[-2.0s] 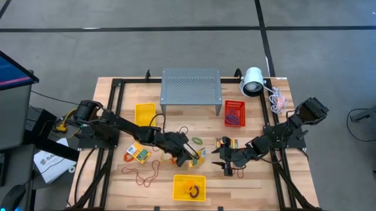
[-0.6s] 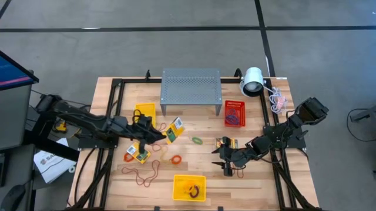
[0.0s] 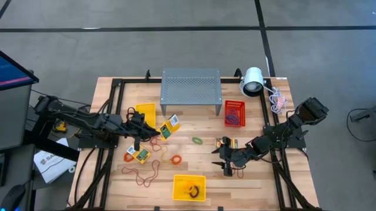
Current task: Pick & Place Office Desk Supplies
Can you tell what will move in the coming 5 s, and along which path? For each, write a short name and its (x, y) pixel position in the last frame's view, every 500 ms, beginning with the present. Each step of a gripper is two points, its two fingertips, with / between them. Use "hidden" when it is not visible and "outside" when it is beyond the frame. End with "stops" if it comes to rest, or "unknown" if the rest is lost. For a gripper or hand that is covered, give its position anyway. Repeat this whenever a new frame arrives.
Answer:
yellow crayon box: (169, 127) (164, 121) (159, 116) (157, 111) (153, 106) (149, 105) (148, 107) (147, 111) stops
robot's left gripper: (160, 132)/(160, 132) (156, 129)/(156, 129) (153, 123)/(153, 123) (152, 118)/(152, 118) (150, 115)/(150, 115) (146, 112)/(146, 112) (145, 115)/(145, 115) (145, 119)/(145, 119) stops

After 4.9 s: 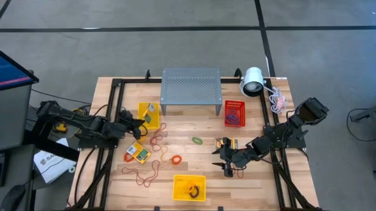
robot's left gripper: (144, 120)/(144, 120) (145, 121)/(145, 121) (144, 120)/(144, 120) (143, 121)/(146, 123) (143, 120)/(148, 124) (146, 121)/(149, 126) (155, 122)/(156, 129) (161, 125)/(160, 134) (163, 126)/(162, 135) (165, 129)/(164, 138) (165, 130)/(164, 138)
robot's right gripper: (212, 163)/(212, 154) (212, 163)/(212, 154) (212, 163)/(212, 154) (212, 163)/(212, 154) (212, 163)/(212, 154) (212, 163)/(212, 154) (204, 157)/(204, 147) (196, 141)/(195, 132) (194, 141)/(193, 132) (196, 151)/(195, 143) (195, 150)/(194, 141)

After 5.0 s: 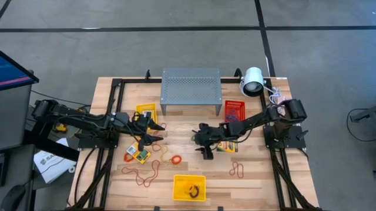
green coil hair tie: (196, 139) (196, 138) (196, 139) (196, 139) (196, 140) (194, 141) (189, 143) stops
robot's left gripper: (165, 130)/(164, 138) (165, 130)/(164, 138) (165, 130)/(164, 139) (165, 132)/(163, 140) (165, 132)/(163, 140) (165, 132)/(163, 140) (170, 132)/(169, 138) (177, 137)/(176, 140) (183, 140)/(184, 143) stops
robot's right gripper: (195, 150)/(194, 141) (198, 142)/(197, 134) (198, 142)/(197, 134) (196, 144)/(195, 136) (196, 142)/(196, 142) (194, 143)/(194, 143) (188, 145)/(188, 145) stops

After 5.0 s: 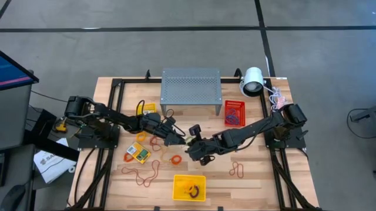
green coil hair tie: (190, 141) (189, 142) (188, 142) (188, 142) (187, 144) (184, 151) (179, 159) (180, 166) (181, 173) (180, 178) (184, 186)
robot's left gripper: (185, 141)/(185, 144) (185, 141)/(185, 143) (185, 142)/(185, 142) (185, 142)/(185, 142) (185, 143)/(185, 143) (182, 151)/(182, 151) (174, 159)/(174, 159) (178, 166)/(178, 166) (177, 176)/(177, 177) (177, 179)/(177, 179) (180, 186)/(180, 186)
robot's right gripper: (188, 144)/(188, 144) (187, 145)/(187, 145) (187, 145)/(187, 145) (189, 147)/(187, 143) (192, 148)/(189, 139) (199, 144)/(197, 134) (201, 139)/(201, 129) (199, 141)/(199, 131) (200, 142)/(200, 132) stops

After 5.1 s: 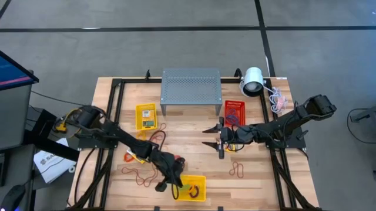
green coil hair tie: (185, 188) (187, 186) (187, 186) (189, 187) (191, 188) (187, 179) (189, 181) stops
robot's left gripper: (181, 187)/(181, 187) (183, 185)/(183, 185) (184, 185)/(183, 185) (186, 186)/(185, 186) (188, 186)/(188, 186) (190, 180)/(187, 187) (191, 177)/(186, 186) (176, 170)/(172, 178) (164, 146)/(164, 154) (162, 145)/(162, 152) (164, 141)/(164, 148)

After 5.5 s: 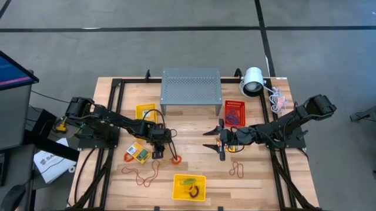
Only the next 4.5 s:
thin yellow rubber band: (165, 154) (165, 154) (165, 154) (167, 153) (170, 150) (174, 149) (179, 146) (180, 145) stops
robot's left gripper: (164, 142)/(164, 149) (163, 143)/(163, 149) (163, 148)/(163, 149) (163, 150)/(163, 150) (167, 145)/(167, 145) (175, 145)/(175, 145) (180, 140)/(180, 140) stops
robot's right gripper: (202, 145)/(203, 135) (202, 145)/(203, 135) (202, 145)/(203, 135) (202, 145)/(203, 135) (202, 145)/(203, 135) (201, 141)/(202, 132) (192, 144)/(192, 135) (180, 150)/(179, 141) (180, 150)/(179, 141) (179, 146)/(179, 144)

